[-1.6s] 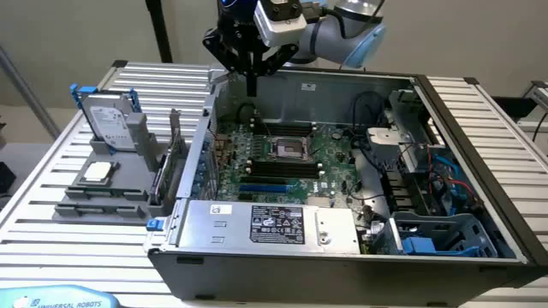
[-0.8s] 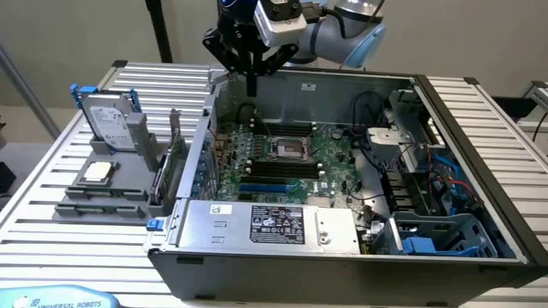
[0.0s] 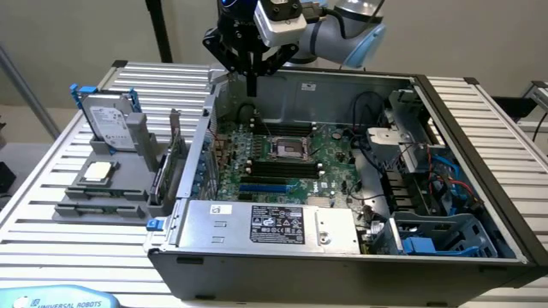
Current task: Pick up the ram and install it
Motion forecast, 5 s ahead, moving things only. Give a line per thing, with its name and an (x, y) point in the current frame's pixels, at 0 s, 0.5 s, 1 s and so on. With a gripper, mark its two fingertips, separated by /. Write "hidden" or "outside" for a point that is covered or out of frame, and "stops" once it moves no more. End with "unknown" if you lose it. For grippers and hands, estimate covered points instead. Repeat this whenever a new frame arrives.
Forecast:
gripper: (252, 92)/(252, 92) (252, 92)/(252, 92) (252, 92)/(252, 92) (249, 92)/(249, 92) (236, 94)/(235, 94) (222, 95)/(222, 95) (209, 97)/(208, 97) (195, 99)/(195, 99) (181, 102)/(180, 102) (166, 106)/(165, 106) (151, 109)/(150, 109)

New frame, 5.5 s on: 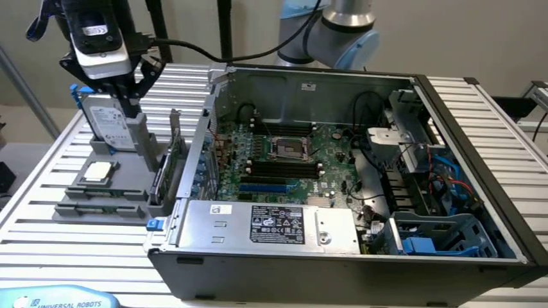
gripper: (136, 113)/(135, 113) (121, 116)/(120, 116) (106, 120)/(105, 120) (95, 123)/(94, 123) (86, 126)/(86, 126) (81, 128)/(80, 128) stops

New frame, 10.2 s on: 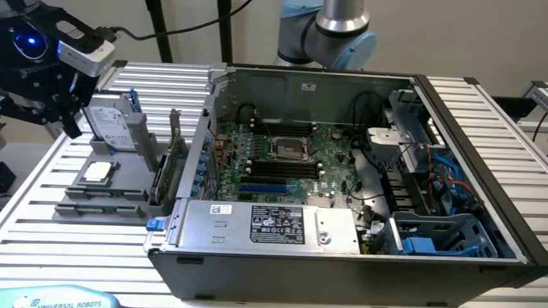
gripper: (74, 133)/(73, 134) (73, 134)/(73, 134) (73, 135)/(73, 135) (74, 136)/(73, 136) (74, 137)/(74, 137) (75, 138)/(75, 138) (76, 140)/(76, 140) (78, 142)/(78, 142) (80, 145)/(79, 145) (80, 151)/(80, 151) (83, 152)/(78, 161)

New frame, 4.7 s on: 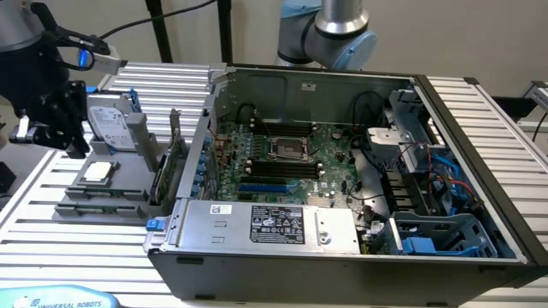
gripper: (81, 152)/(79, 154) (83, 154)/(77, 164) (84, 158)/(77, 171) (85, 163)/(77, 176) (85, 168)/(78, 182) (87, 173)/(80, 186) (89, 176)/(82, 189) (91, 179)/(84, 193) (93, 183)/(86, 196) (95, 186)/(89, 199) (97, 189)/(90, 202)

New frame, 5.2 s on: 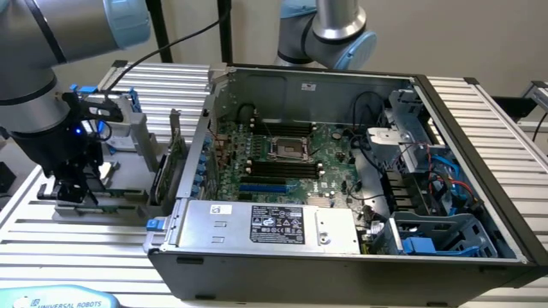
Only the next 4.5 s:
gripper: (97, 191)/(91, 204) (98, 194)/(92, 207) (100, 198)/(93, 211) (101, 200)/(95, 213) stops

